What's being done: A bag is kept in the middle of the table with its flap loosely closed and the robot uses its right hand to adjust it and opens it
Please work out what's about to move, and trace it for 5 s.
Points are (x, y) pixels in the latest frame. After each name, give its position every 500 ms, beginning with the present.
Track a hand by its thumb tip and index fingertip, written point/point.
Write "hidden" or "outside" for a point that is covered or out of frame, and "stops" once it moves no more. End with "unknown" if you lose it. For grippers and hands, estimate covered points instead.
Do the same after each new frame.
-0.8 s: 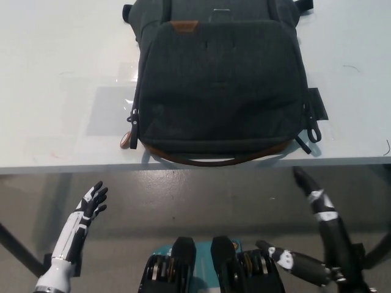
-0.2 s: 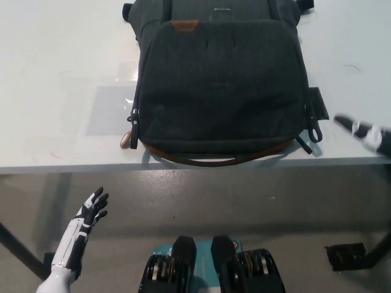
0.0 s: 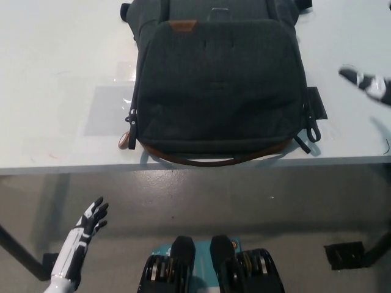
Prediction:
dark grey backpack with flap: (220, 76) (220, 76) (220, 76) (219, 77) (219, 77) (220, 76) (225, 76) (225, 81) (224, 101) (224, 115) (222, 116)
left robot hand: (106, 222)/(101, 198) (106, 227)/(102, 203) (106, 229)/(102, 204) (107, 224)/(102, 200) (108, 216)/(103, 193) (108, 209)/(104, 186) (108, 203)/(103, 180) (108, 200)/(104, 177) (108, 193)/(104, 170) (108, 185)/(105, 162) (106, 176)/(104, 153)
right robot hand: (340, 71)/(390, 6) (303, 31)/(326, 2) (272, 17)/(274, 5) (257, 55)/(256, 29) (255, 90)/(260, 58) (251, 95)/(262, 65) (260, 110)/(270, 74) (274, 157)/(280, 98) (282, 204)/(278, 120) (290, 238)/(287, 157) (339, 261)/(337, 220)

